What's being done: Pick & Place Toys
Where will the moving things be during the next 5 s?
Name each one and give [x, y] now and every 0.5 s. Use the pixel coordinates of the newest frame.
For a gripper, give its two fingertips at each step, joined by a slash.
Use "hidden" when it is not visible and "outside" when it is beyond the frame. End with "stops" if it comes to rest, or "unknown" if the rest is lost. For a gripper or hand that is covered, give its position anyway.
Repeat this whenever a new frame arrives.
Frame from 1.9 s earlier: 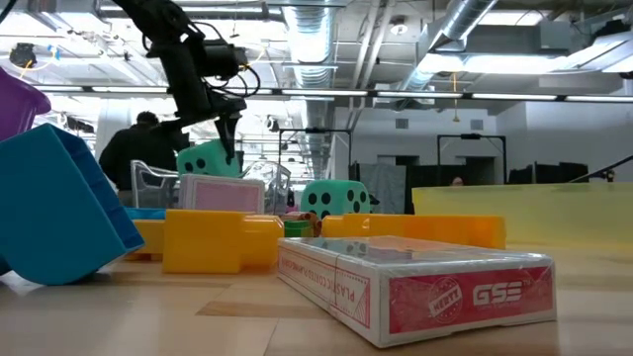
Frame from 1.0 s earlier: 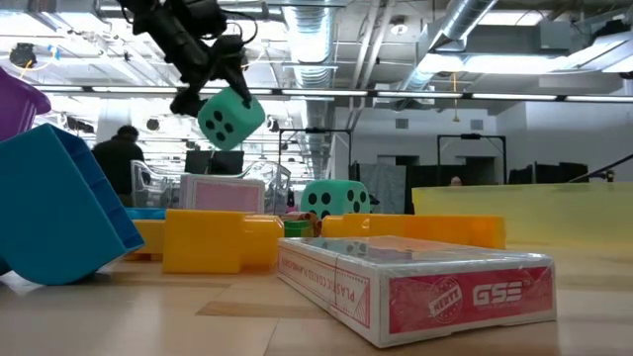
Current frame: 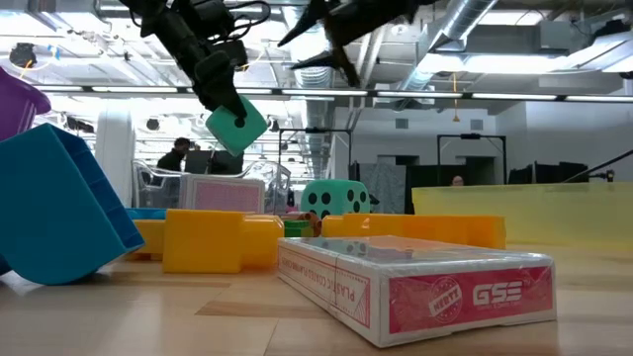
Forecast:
green foam die: [236, 125] [238, 124] [237, 126] [226, 133] [239, 135] [227, 130] [244, 148] [251, 195] [252, 205] stops
robot's left gripper: [241, 126]/[245, 118] [243, 125]/[247, 117] [246, 124]/[246, 117] [242, 125]/[242, 121] [245, 123]/[246, 119] [247, 122]/[248, 117] [248, 122]/[247, 115] [239, 121]/[242, 122] [223, 91]/[241, 77] [216, 48]/[235, 12] [219, 44]/[237, 2]
robot's right gripper: [277, 48]/[286, 67] [257, 77]/[257, 78] [240, 95]/[240, 95] [246, 109]/[246, 109] [243, 105]/[243, 105] [249, 114]/[249, 114] [252, 120]/[252, 120] [262, 96]/[262, 96] [328, 56]/[328, 56] [336, 55]/[353, 68] [323, 80]/[356, 103]

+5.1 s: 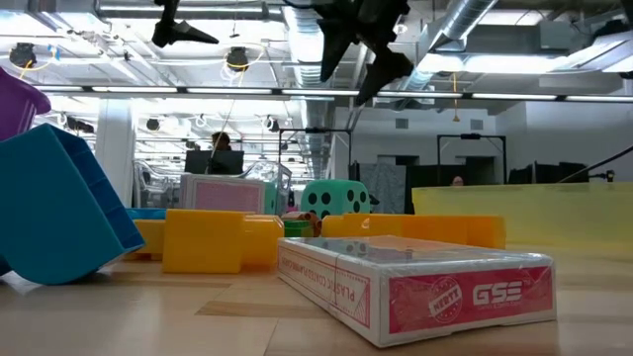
green foam die: [335, 207] [335, 207] [335, 207] [330, 206] [325, 206] [322, 206] [322, 206] [312, 204] [311, 204] [325, 205] [339, 206]
robot's left gripper: [220, 43]/outside [232, 19]/outside [236, 9]/outside [236, 9]/outside [236, 9]/outside [236, 9]/outside [236, 9]/outside [236, 9]/outside [237, 4]/outside [237, 4]/outside outside
robot's right gripper: [325, 86]/[358, 107] [322, 153]/[350, 161] [322, 163]/[350, 170] [320, 182]/[348, 191] [318, 201]/[346, 208] [314, 202]/[342, 209] [323, 198]/[342, 205] [331, 198]/[334, 200] [335, 178]/[335, 178] [327, 130]/[327, 130] [336, 100]/[339, 103]

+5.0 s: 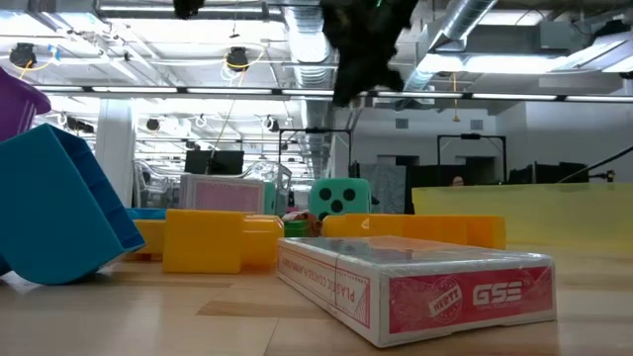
green foam die: [339, 206] [339, 206] [339, 206] [339, 206] [339, 206] [338, 206] [335, 205] [346, 131] [239, 105] [212, 139] [196, 160]
robot's left gripper: outside outside [367, 44]/[361, 25] [370, 145]/[361, 143] [353, 166]/[344, 164] [347, 191]/[339, 190] [336, 208]/[330, 207] [336, 134]/[342, 128] [225, 110]/[249, 103] [179, 151]/[213, 142] [181, 161]/[216, 155]
robot's right gripper: [336, 100]/[339, 103] outside/[413, 3] outside outside outside outside outside outside outside outside outside

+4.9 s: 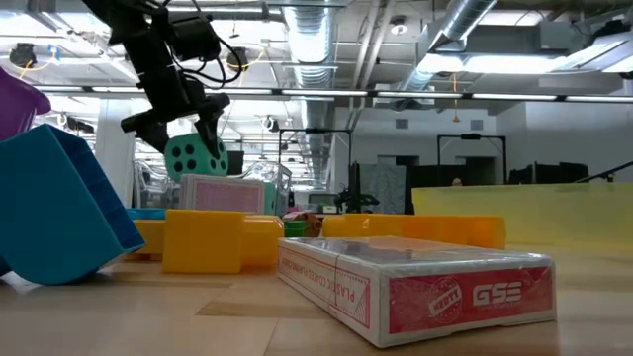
green foam die: [196, 160] [198, 159] [194, 163] [195, 152] [190, 194] [192, 197] [194, 200] stops
robot's left gripper: [180, 162]/[215, 156] [180, 162]/[217, 155] [177, 160]/[215, 150] [178, 149]/[214, 138] [178, 144]/[213, 137] [205, 129]/[235, 110] outside outside outside [209, 105]/[213, 55] [181, 171]/[204, 151]

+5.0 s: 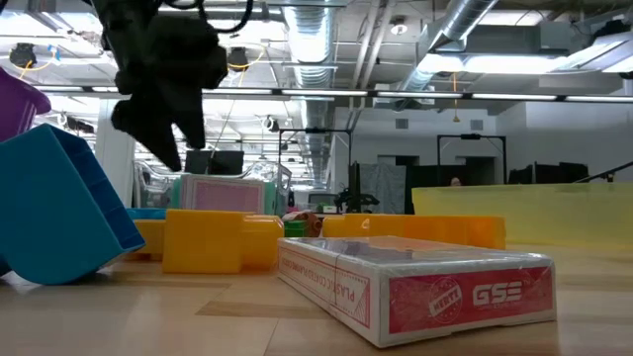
pink playing card box: [223, 205] [223, 205] [223, 205] [221, 205] [223, 193] [252, 90] [261, 72] [270, 55] [281, 38] [291, 34] [294, 36]
robot's left gripper: [181, 171]/[204, 151] [183, 185]/[202, 169] [176, 202]/[198, 189] [185, 197]/[190, 195] [189, 183]/[193, 180] [215, 89]/[215, 81] [219, 88]/[219, 80] [223, 77]/[222, 68] [239, 46]/[237, 36] [253, 42]/[252, 33] [259, 45]/[258, 37]
robot's right gripper: outside outside outside outside outside outside outside/[355, 28] outside/[283, 31] outside/[273, 43] outside/[277, 47] [281, 3]/[279, 45]

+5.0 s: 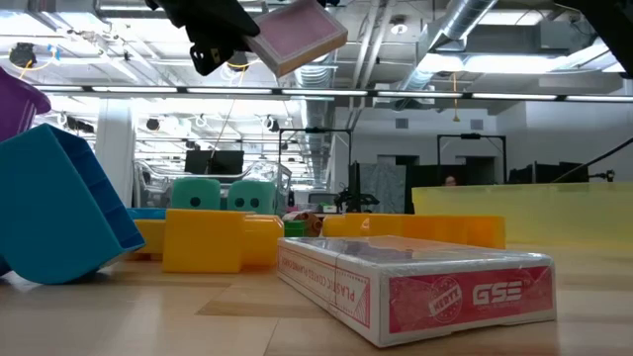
pink playing card box: [294, 36] [294, 36] [294, 37] [298, 42] [329, 21] [382, 3] [443, 15] [483, 84] [501, 135] [513, 172] [513, 185]
robot's left gripper: [259, 45]/[258, 37] [259, 45]/[258, 37] [259, 46]/[258, 37] [250, 69]/[247, 40] [225, 74]/[218, 31] [227, 75]/[223, 39] [232, 81]/[236, 55] [234, 87]/[242, 64] [246, 78]/[257, 50] [244, 77]/[257, 42] [244, 75]/[256, 36]
robot's right gripper: [281, 3]/[279, 45] [282, 5]/[280, 45] [281, 25]/[281, 34] [283, 27]/[283, 36] [316, 17]/[315, 25] outside [439, 7]/[444, 8] [482, 85]/[489, 85] [497, 138]/[505, 138] [508, 166]/[516, 166] [508, 179]/[516, 179]

